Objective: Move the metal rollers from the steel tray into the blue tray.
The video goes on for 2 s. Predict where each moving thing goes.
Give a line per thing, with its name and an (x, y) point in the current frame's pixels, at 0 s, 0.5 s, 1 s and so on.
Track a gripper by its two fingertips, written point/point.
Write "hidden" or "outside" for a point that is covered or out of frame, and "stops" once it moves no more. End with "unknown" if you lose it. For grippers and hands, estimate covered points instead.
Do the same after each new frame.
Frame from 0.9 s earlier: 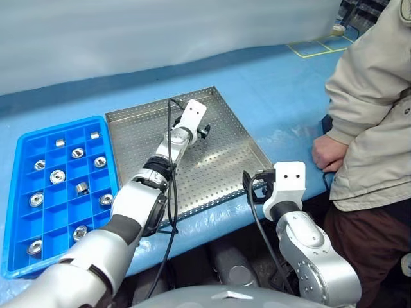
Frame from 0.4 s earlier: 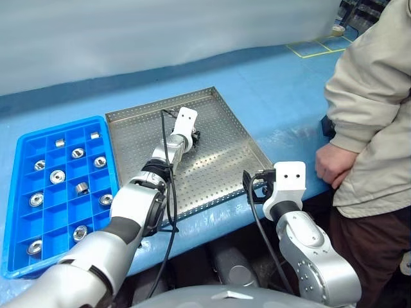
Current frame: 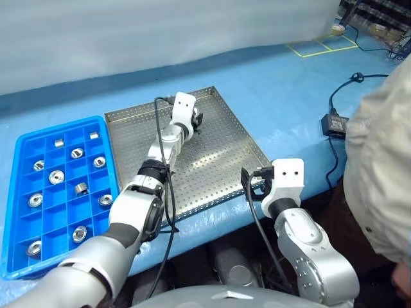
metal roller: (194, 114) (150, 103) (144, 123) (138, 143) hidden
left gripper: (187, 112)/(202, 115) (141, 101)/(162, 104) (133, 114)/(157, 116) (125, 128)/(152, 129) (130, 137)/(159, 140)
right gripper: (242, 168)/(272, 169) (207, 160)/(234, 155) (206, 162)/(233, 155) (205, 164)/(231, 155) (208, 166)/(234, 156)

